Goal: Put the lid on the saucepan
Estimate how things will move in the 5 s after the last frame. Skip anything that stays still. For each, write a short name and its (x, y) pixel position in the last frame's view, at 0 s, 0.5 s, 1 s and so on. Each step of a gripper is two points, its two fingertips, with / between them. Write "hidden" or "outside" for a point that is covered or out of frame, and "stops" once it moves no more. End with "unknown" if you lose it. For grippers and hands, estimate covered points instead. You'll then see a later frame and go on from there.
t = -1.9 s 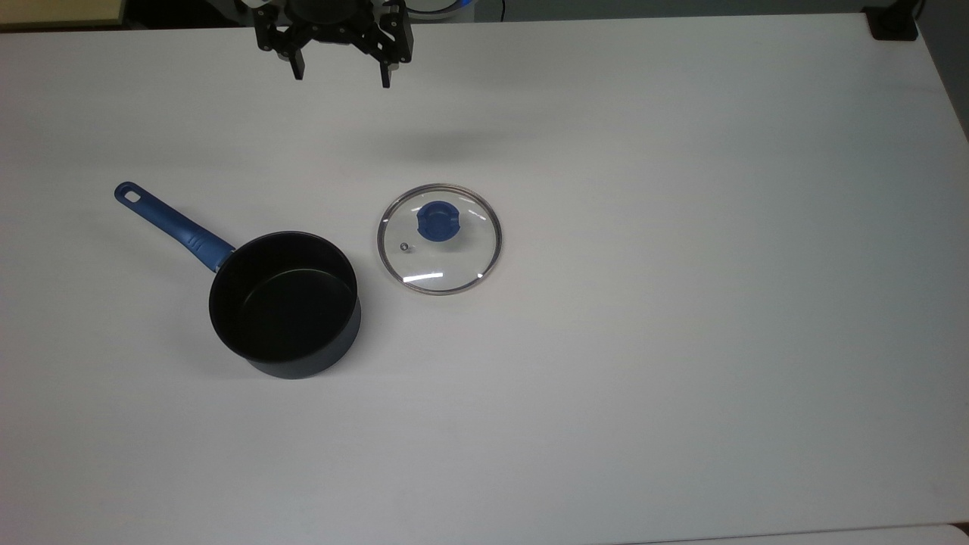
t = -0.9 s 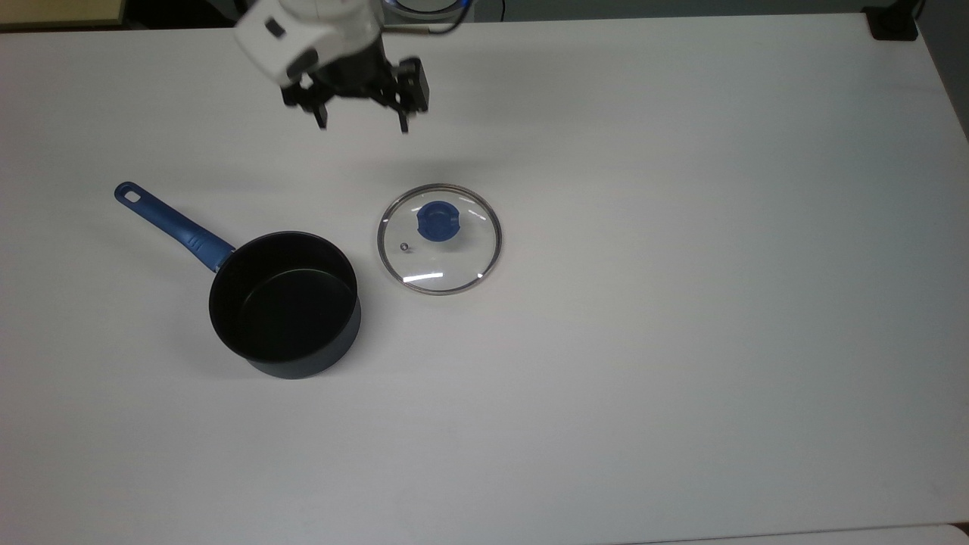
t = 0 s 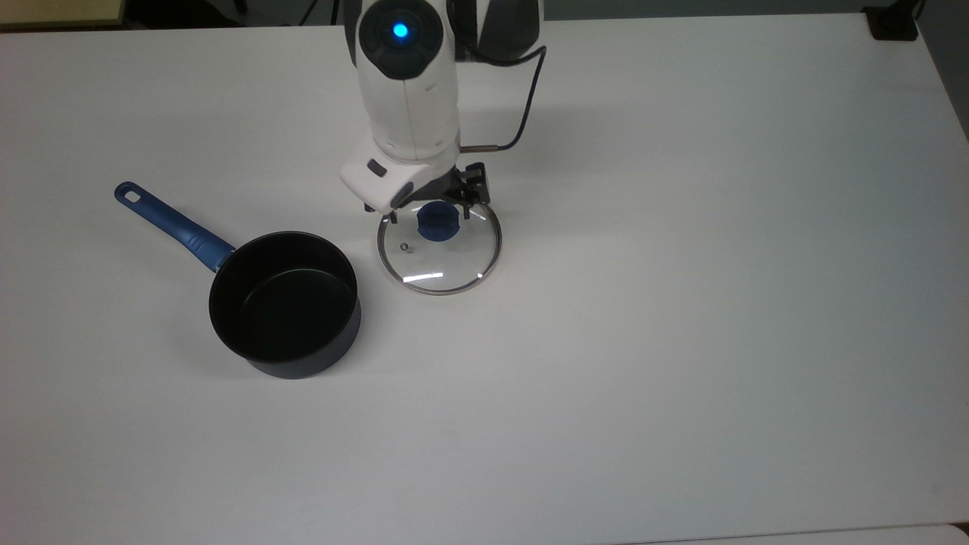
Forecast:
glass lid with blue knob: (439, 238) (439, 238) (439, 238) (438, 234) (422, 212) (407, 191) (376, 184) (343, 203) (320, 241) (303, 262) (297, 276)
gripper: (398, 218)/(464, 213) (410, 232)/(472, 227) (416, 232)/(465, 229) (421, 233)/(462, 229) (415, 229)/(457, 226) (380, 174)/(426, 172) (339, 160)/(387, 162) (310, 181)/(358, 185) (288, 220)/(335, 226) (271, 237)/(318, 244) (269, 255)/(315, 264)

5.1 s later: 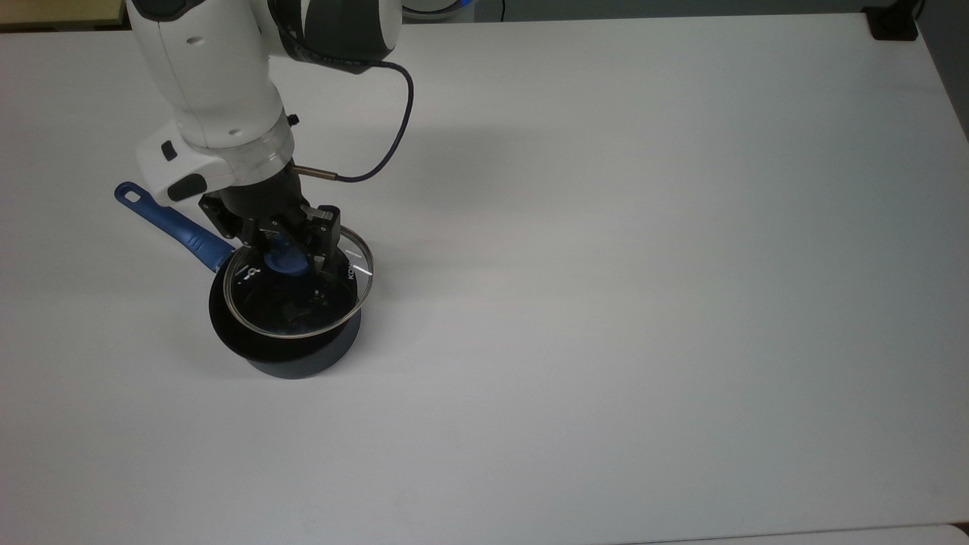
glass lid with blue knob: (297, 279) (300, 282) (303, 283) (289, 289) (284, 294) (283, 294) (279, 293) (269, 292) (262, 292) stops
black saucepan with blue handle: (272, 294) (272, 294) (272, 294) (272, 294) (272, 294) (272, 294) (269, 293) (259, 292) (252, 291) stops
gripper: (269, 258)/(315, 267) (270, 266)/(315, 275) (270, 273)/(315, 283) (258, 281)/(302, 292) (252, 284)/(296, 295) (252, 286)/(297, 296) (249, 285)/(294, 296) (238, 284)/(283, 295) (230, 283)/(277, 295) (212, 270)/(282, 287) (198, 148)/(276, 164)

